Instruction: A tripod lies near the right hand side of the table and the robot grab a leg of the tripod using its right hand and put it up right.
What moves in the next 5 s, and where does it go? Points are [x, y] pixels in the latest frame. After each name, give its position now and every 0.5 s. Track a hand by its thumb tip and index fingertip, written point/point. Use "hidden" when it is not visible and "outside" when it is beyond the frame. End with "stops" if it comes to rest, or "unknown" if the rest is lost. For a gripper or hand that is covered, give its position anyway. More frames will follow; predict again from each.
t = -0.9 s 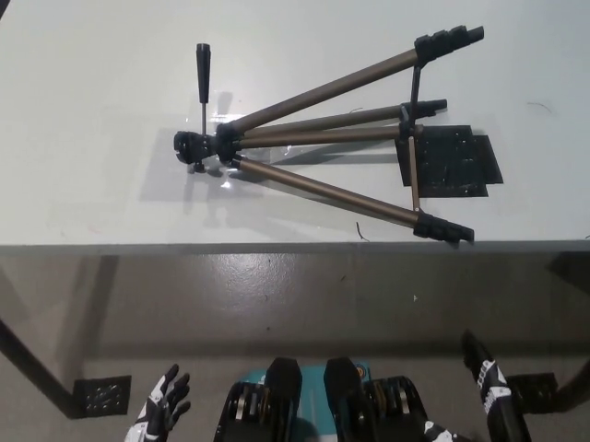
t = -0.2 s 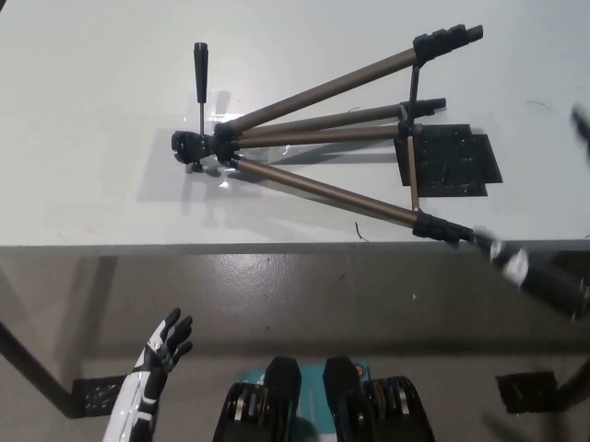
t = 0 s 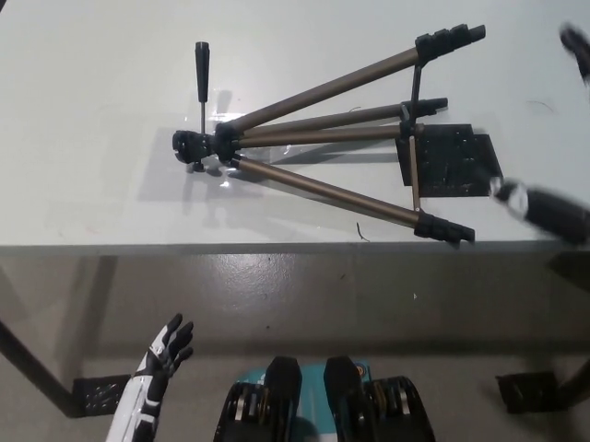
bronze and black tripod: [332, 135] [332, 135] [332, 135] [335, 137] [338, 137] [340, 123] [339, 91] [350, 32] [365, 13] [364, 63] [362, 68]
left robot hand: [166, 353]/[180, 315] [171, 366]/[185, 328] [175, 376]/[191, 338] [177, 380]/[193, 342] [179, 382]/[196, 344] [182, 381]/[199, 344] [186, 382]/[203, 345] [190, 386]/[207, 348] [192, 390]/[209, 352] stops
right robot hand: [476, 171]/[565, 30] [395, 42]/[447, 0] [343, 54]/[361, 0] [367, 91]/[354, 24] [384, 114]/[357, 48] [388, 104]/[370, 64] [389, 76]/[375, 35] [432, 14]/[433, 6] [420, 0]/[430, 0] [400, 74]/[399, 60] [402, 79]/[400, 65]

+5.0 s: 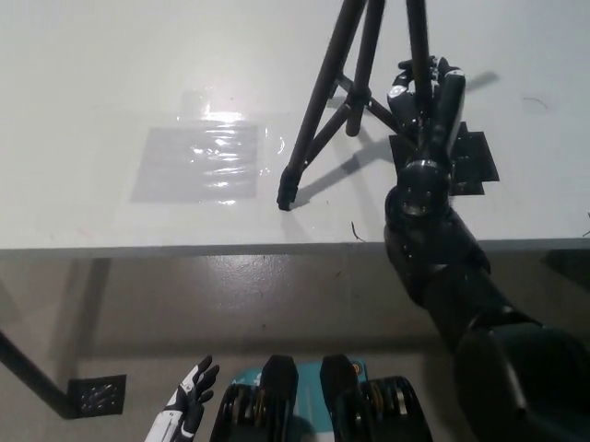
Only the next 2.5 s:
right robot hand: [402, 79]/[400, 65] [394, 62]/[386, 47] [393, 32]/[409, 22] [412, 32]/[469, 0] [441, 190]/[500, 103] [454, 360]/[516, 258]

